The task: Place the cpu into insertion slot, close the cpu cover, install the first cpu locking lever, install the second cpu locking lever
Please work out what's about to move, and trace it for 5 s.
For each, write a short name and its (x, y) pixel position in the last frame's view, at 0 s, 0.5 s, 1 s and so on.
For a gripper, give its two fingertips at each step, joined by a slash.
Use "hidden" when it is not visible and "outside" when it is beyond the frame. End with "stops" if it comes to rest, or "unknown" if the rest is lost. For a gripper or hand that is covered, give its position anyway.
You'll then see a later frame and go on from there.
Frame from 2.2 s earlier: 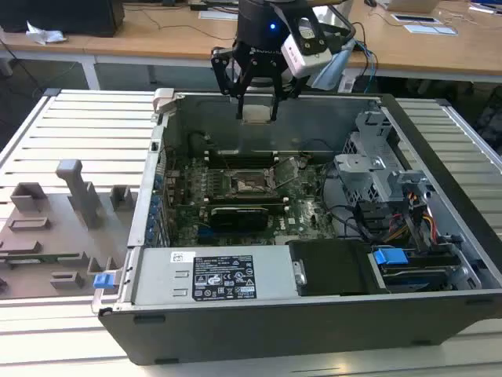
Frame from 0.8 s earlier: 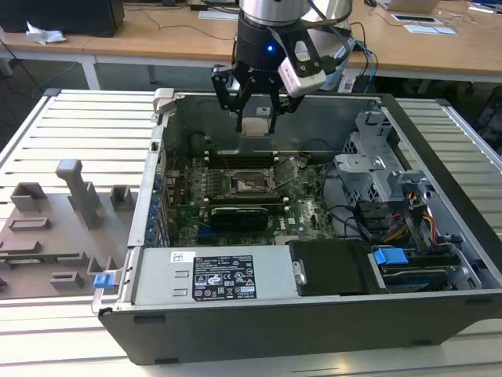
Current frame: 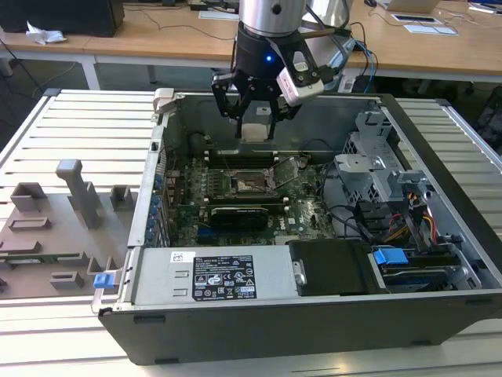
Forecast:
silver CPU chip: (254, 133) (254, 135) (254, 138) (254, 140) (253, 142) (253, 145) (253, 147) (253, 149) (253, 151) (252, 153) (252, 155)
gripper: (267, 138)/(241, 137) (267, 140)/(241, 140) (267, 143)/(240, 142) (266, 146)/(240, 145) (266, 147)/(240, 147) (266, 150)/(240, 149) (265, 152)/(240, 151) (265, 154)/(240, 153) (265, 155)/(240, 155) (265, 157)/(240, 157) (264, 160)/(240, 159)

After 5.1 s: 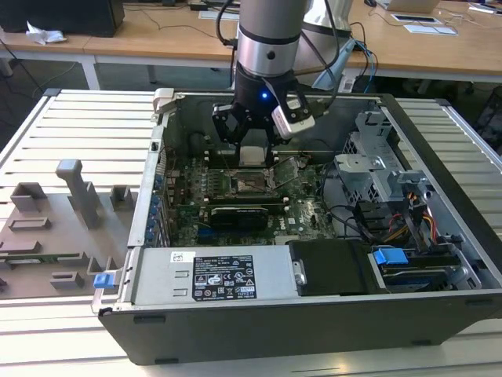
gripper: (264, 160)/(240, 159) (264, 161)/(240, 160) (266, 160)/(242, 159) (268, 160)/(244, 159) (270, 162)/(247, 162) (271, 164)/(248, 164) stops

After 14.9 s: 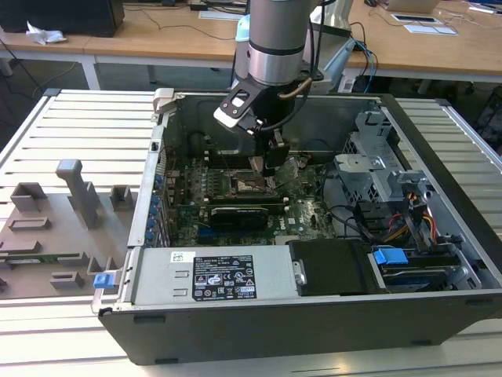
silver CPU chip: (262, 163) (262, 163) (262, 163) (262, 163) (262, 163) (262, 163) (262, 163) (257, 164) (251, 164) (247, 165) (244, 165)
gripper: (267, 176)/(261, 160) (267, 176)/(261, 160) (266, 176)/(262, 160) (266, 176)/(262, 160) (265, 176)/(263, 160) (265, 176)/(263, 160) (265, 176)/(262, 160) (259, 177)/(257, 160) (252, 177)/(250, 161) (247, 176)/(246, 160) (245, 178)/(244, 162)

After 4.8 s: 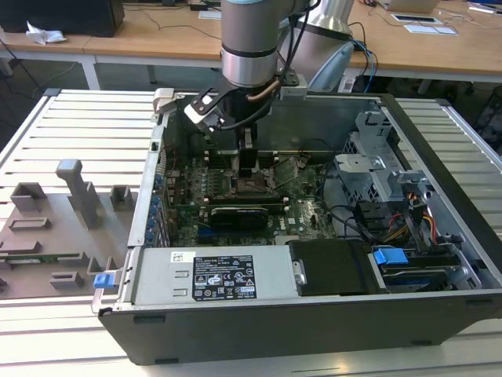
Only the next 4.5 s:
silver CPU chip: (244, 165) (245, 166) (249, 168) (251, 169) (251, 171) (251, 172) (251, 175) (251, 177) stops
gripper: (245, 177)/(244, 161) (246, 179)/(244, 163) (252, 181)/(250, 165) (253, 181)/(251, 165) (253, 183)/(251, 167) (253, 184)/(251, 168) (252, 186)/(251, 170) (252, 190)/(250, 174) stops

